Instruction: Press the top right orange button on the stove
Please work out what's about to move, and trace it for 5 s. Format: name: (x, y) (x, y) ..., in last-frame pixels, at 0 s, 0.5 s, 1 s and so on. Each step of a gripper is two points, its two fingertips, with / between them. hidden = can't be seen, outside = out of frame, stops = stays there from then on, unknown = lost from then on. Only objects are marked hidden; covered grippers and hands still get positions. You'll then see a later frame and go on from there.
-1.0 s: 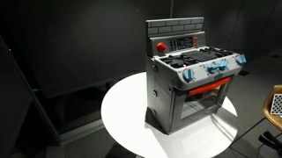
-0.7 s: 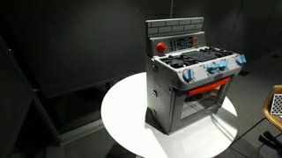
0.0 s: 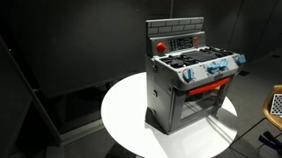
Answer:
black robot gripper: outside outside (243, 35)/(258, 35) (235, 35)/(250, 34) (230, 33)/(245, 33) (223, 34)/(237, 34) (216, 37)/(230, 36) (209, 38)/(223, 38) (204, 39)/(218, 38) (201, 39)/(215, 39) (198, 39)/(213, 39)

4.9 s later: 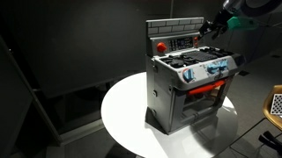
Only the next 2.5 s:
black robot gripper: (199, 39)/(213, 39) (198, 39)/(212, 39) (197, 39)/(211, 39) (199, 39)/(214, 40) (215, 34)/(229, 35) (245, 27)/(260, 27)

